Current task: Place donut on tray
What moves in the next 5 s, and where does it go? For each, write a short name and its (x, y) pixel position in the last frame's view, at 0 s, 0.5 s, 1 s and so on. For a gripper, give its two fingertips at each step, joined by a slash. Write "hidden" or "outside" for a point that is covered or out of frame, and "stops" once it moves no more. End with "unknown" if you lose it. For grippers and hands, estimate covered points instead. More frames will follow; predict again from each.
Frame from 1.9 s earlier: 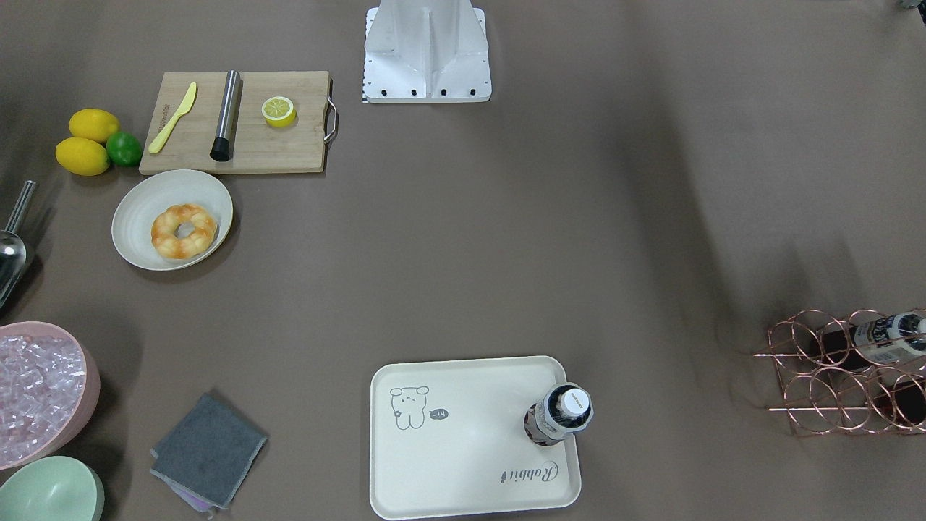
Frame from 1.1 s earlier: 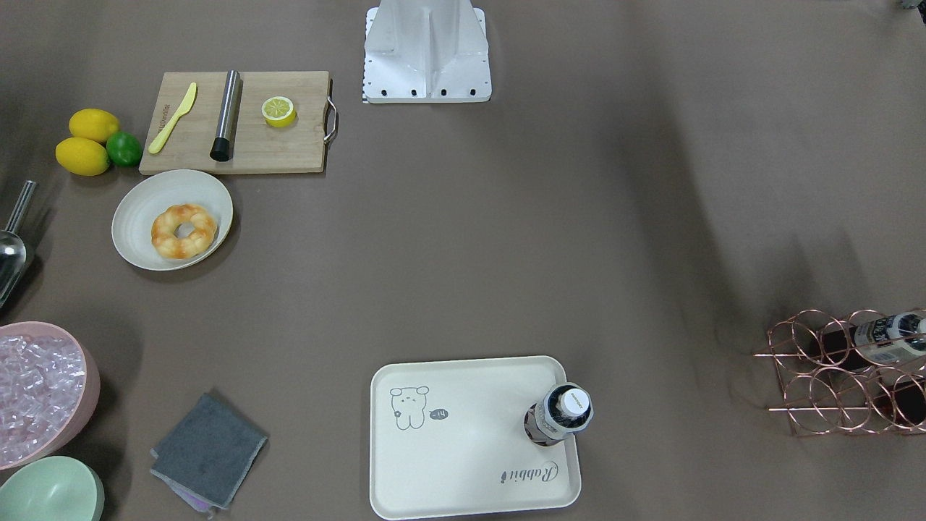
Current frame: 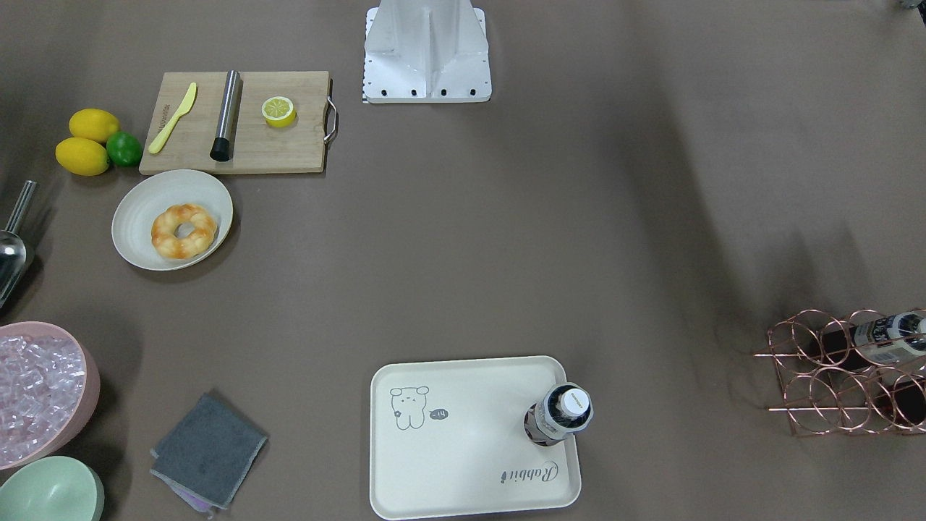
white round plate: (172, 220) (172, 220) (172, 220) (172, 220) (172, 220) (172, 220) (172, 220) (172, 220) (172, 220) (172, 220) (194, 230)
golden glazed donut: (182, 232) (182, 232) (182, 232) (182, 232) (182, 232) (182, 232) (182, 232) (182, 232) (182, 232) (182, 232) (203, 246)
black robot gripper: outside outside outside outside outside (97, 220)/(93, 229) (111, 219)/(107, 228) (132, 219)/(127, 227) (138, 223)/(134, 230) (135, 230)/(130, 236) (149, 229)/(144, 236)

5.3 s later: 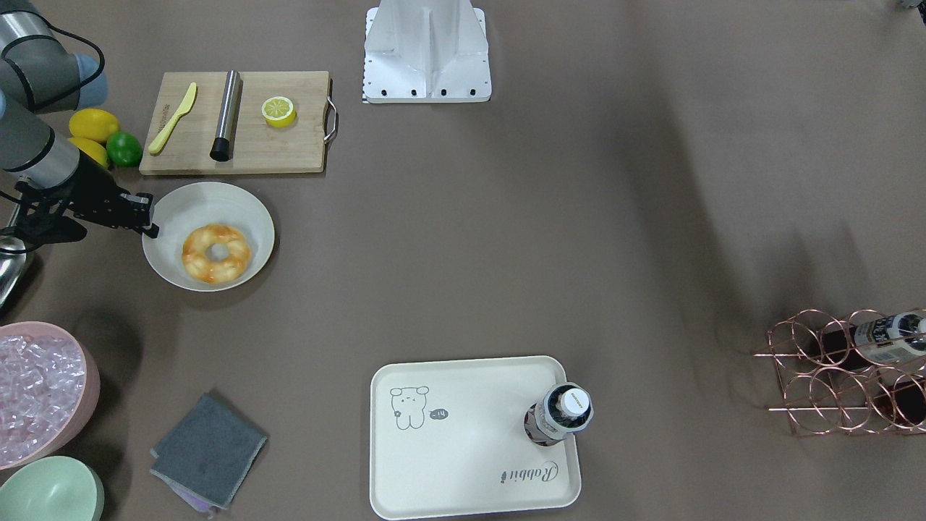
white round plate: (208, 236) (289, 291) (370, 346) (444, 400) (448, 438) (449, 446) stops
golden glazed donut: (216, 255) (291, 310) (366, 366) (436, 420) (437, 457) stops
black robot gripper: (158, 229)/(153, 236) (243, 271)/(239, 277) (329, 314)/(325, 318) (408, 356)/(404, 359) (414, 387)/(410, 390) (405, 381)/(399, 386) (391, 363)/(384, 369) (382, 352)/(375, 359) outside outside outside

